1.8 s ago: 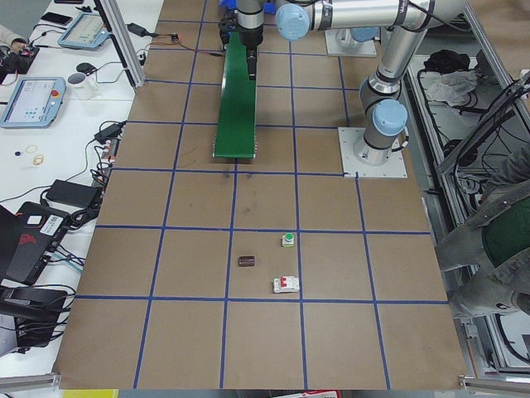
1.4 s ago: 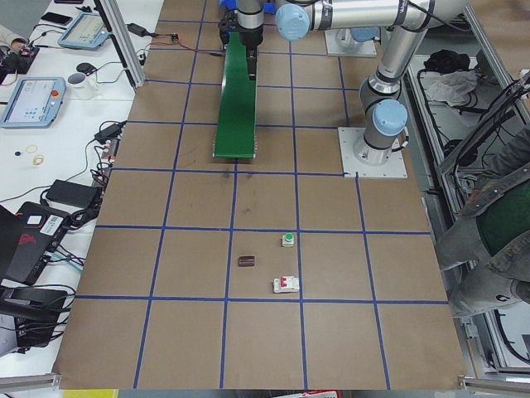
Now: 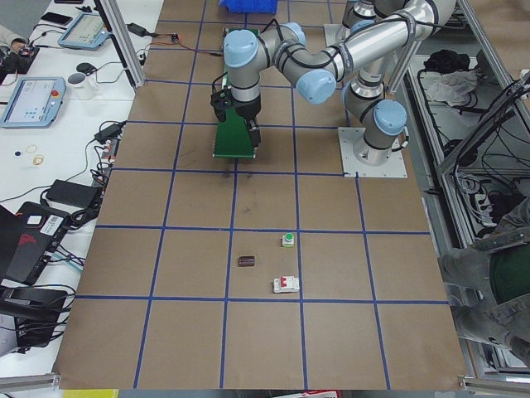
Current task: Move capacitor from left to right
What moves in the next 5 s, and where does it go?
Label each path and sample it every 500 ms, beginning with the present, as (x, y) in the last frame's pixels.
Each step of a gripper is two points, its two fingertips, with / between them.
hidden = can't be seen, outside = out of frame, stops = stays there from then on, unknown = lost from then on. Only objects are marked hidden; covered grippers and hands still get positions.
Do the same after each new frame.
robot's left gripper: (255, 148)/(248, 127) (256, 195)/(250, 172) (255, 220)/(256, 196) (259, 246)/(265, 222) (251, 263)/(259, 239) (248, 270)/(253, 246) (242, 267)/(248, 243) (239, 269)/(244, 245) (243, 273)/(247, 249) stops

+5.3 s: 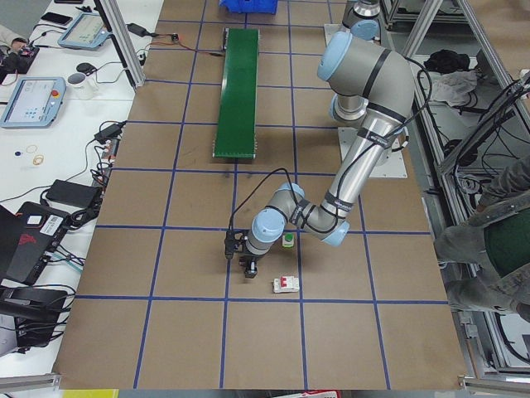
dark brown cylindrical capacitor: (246, 261) (247, 260) (247, 260) (249, 253) (250, 244) (245, 210) (234, 156) (230, 138) (227, 128) (225, 119) (227, 119)
robot's left gripper: (247, 272)/(247, 250) (247, 271)/(247, 251) (247, 268)/(247, 257) (247, 268)/(247, 257) (253, 266)/(252, 257) (249, 217)/(247, 209) (236, 159)/(235, 152) (232, 129)/(232, 123) (228, 124)/(228, 119) stops

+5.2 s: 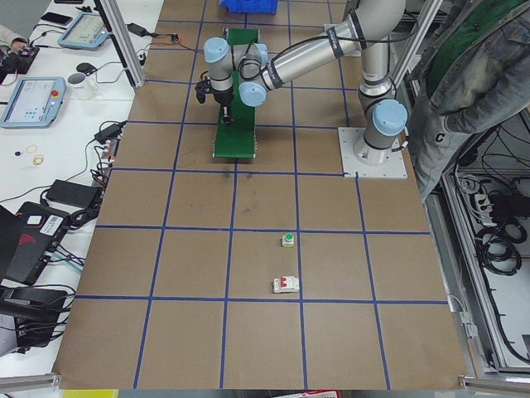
dark brown cylindrical capacitor: (228, 119) (231, 124) (232, 120) (233, 112) (234, 105) (234, 100) (234, 94) (235, 89) (235, 84) (235, 79) (236, 73)
robot's left gripper: (229, 125)/(229, 119) (238, 130)/(237, 122) (240, 117)/(239, 102) (224, 92)/(224, 75) (223, 81)/(222, 66) (225, 73)/(224, 56) (226, 67)/(226, 49) (228, 67)/(227, 49) (233, 72)/(232, 55) stops
robot's right gripper: (247, 1)/outside (247, 1)/outside (247, 1)/outside (247, 1)/outside (247, 2)/outside (247, 7)/outside (249, 12)/(249, 3) (249, 15)/(250, 6) (241, 26)/(242, 18) (237, 30)/(239, 24) (239, 36)/(241, 30)

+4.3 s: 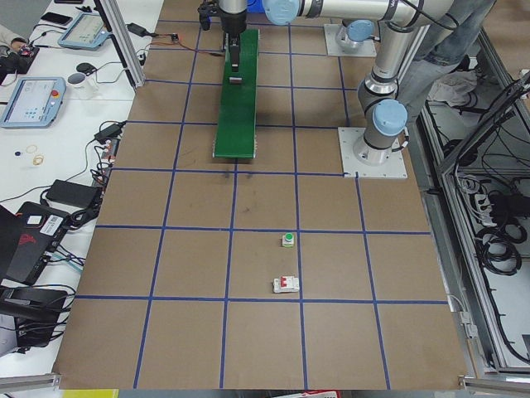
dark brown cylindrical capacitor: (235, 80) (236, 75) (236, 70) (237, 65) (237, 60) (238, 56) (238, 51) (238, 46) (239, 42) (239, 38) hidden
robot's right gripper: (237, 28)/(239, 22) (238, 34)/(240, 29) (239, 37)/(242, 32) (240, 38)/(242, 33) (240, 39)/(243, 33) (239, 39)/(242, 34) (236, 40)/(239, 35) (236, 41)/(239, 36) (239, 44)/(241, 38) (242, 44)/(243, 41) (238, 30)/(239, 26)

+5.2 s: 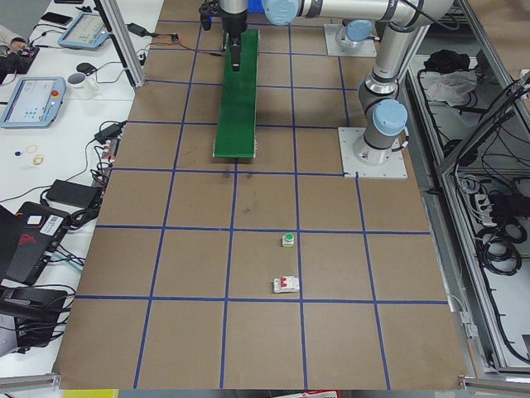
robot's right gripper: (237, 19)/(237, 16) outside outside outside outside outside outside outside outside outside outside

